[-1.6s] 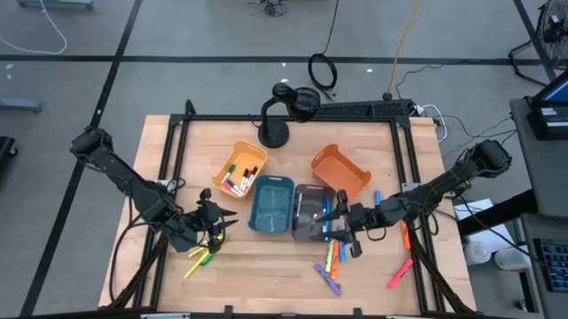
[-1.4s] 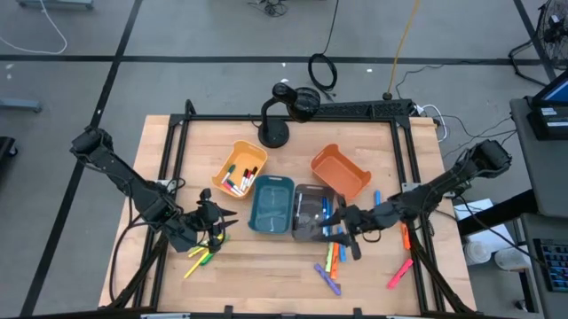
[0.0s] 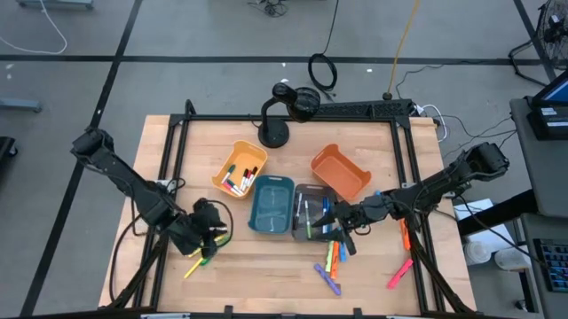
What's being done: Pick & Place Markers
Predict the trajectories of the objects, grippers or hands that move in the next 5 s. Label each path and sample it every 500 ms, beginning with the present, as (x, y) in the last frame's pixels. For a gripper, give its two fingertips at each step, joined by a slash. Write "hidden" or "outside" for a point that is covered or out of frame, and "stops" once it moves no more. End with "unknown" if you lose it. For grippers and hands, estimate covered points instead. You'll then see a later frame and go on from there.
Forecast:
white pen with green cap: (211, 233) (211, 233) (211, 234) (211, 233) (235, 222) (276, 220) (296, 229) (314, 212) stops
robot's left gripper: (228, 228)/(229, 234) (210, 231)/(212, 237) (208, 233)/(210, 237) (209, 229)/(210, 230) (239, 222)/(239, 223) (282, 220)/(282, 222) (304, 218)/(304, 218) (299, 220)/(299, 221) (231, 240)/(231, 240) (202, 239)/(204, 245) (197, 240)/(200, 247)
robot's right gripper: (315, 237)/(312, 227) (315, 237)/(312, 227) (315, 236)/(312, 227) (315, 236)/(312, 227) (313, 231)/(311, 221) (302, 226)/(302, 215) (303, 224)/(302, 214) (307, 227)/(306, 216) (321, 237)/(318, 225) (323, 233)/(321, 222) (335, 232)/(332, 222)

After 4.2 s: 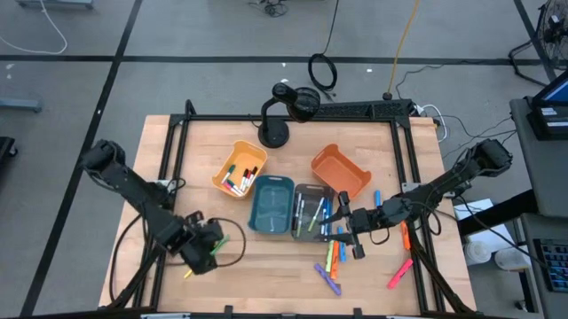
yellow marker: (204, 247) (205, 248) (205, 249) (205, 251) (205, 251) hidden hidden (225, 229) (240, 223) (259, 215) (273, 209)
robot's left gripper: (215, 243)/(216, 244) (198, 236)/(201, 243) (198, 244)/(201, 251) (196, 243)/(199, 250) (208, 241)/(212, 247) (205, 238)/(209, 243) (206, 233)/(207, 235) (228, 224)/(229, 226) (270, 194)/(271, 196) (278, 194)/(279, 196) (273, 197)/(277, 206)
robot's right gripper: (321, 237)/(318, 225) (330, 229)/(328, 218) (338, 231)/(336, 220) (341, 214)/(341, 204) stops

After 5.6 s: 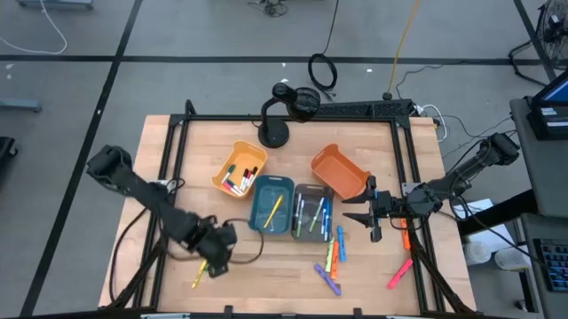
green marker: (218, 254) hidden hidden hidden hidden (287, 261) (293, 267) (296, 267) (296, 267) (294, 268) (291, 269)
robot's left gripper: (224, 245)/(226, 256) (210, 254)/(214, 264) (209, 254)/(214, 263) (213, 255)/(214, 257) (219, 252)/(220, 254) (242, 253)/(242, 254) (267, 272)/(267, 273) (286, 266)/(282, 279) (294, 265)/(290, 277) (287, 264)/(285, 270) (286, 269)/(285, 271)

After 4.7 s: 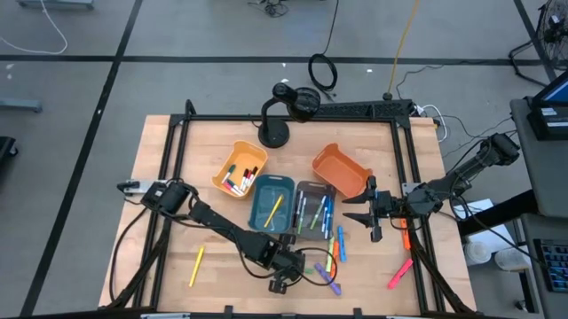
green marker: (294, 269) (289, 269) (284, 254) (278, 217) (274, 196) (273, 197) (272, 201) (267, 208) stops
robot's left gripper: (286, 266)/(286, 268) (284, 274)/(284, 276) (279, 246)/(279, 248) (274, 192)/(275, 194) (275, 197)/(276, 198) (275, 198)/(276, 199) (277, 203)/(278, 206) (272, 199)/(276, 210) (228, 224)/(232, 236) (191, 251)/(201, 260) (194, 257)/(206, 262)

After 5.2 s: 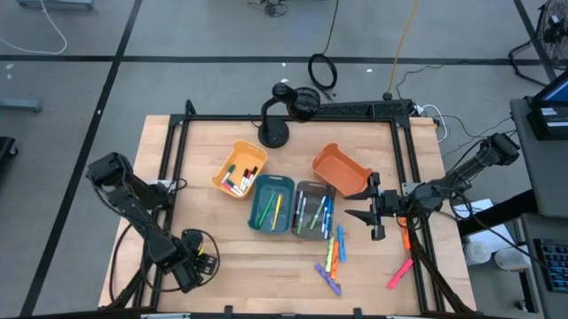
yellow marker: (196, 267) (196, 267) (196, 267) (201, 262) (228, 251) (258, 218) (266, 194) (270, 197) (271, 201) (271, 201) hidden
robot's left gripper: (191, 259)/(203, 264) (190, 262)/(201, 266) (197, 264)/(199, 264) (207, 259)/(208, 260) (235, 249)/(236, 251) (262, 218)/(264, 220) (269, 185)/(271, 187) (274, 196)/(276, 197) stops

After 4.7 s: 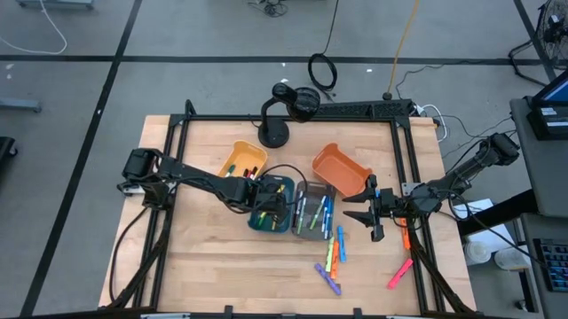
robot's left gripper: (274, 198)/(275, 200) (272, 197)/(277, 202) (253, 217)/(256, 230) (243, 235)/(234, 250) (220, 217)/(211, 230) (214, 212)/(206, 225) (220, 202)/(214, 216) stops
robot's right gripper: (344, 211)/(343, 201) (344, 212)/(343, 201) (343, 212)/(342, 202) (344, 217)/(342, 207) (348, 227)/(345, 216) (350, 230)/(345, 219) (354, 239)/(348, 228) (344, 206)/(344, 195) (340, 210)/(339, 200) (381, 275)/(387, 269) (413, 248)/(417, 245)

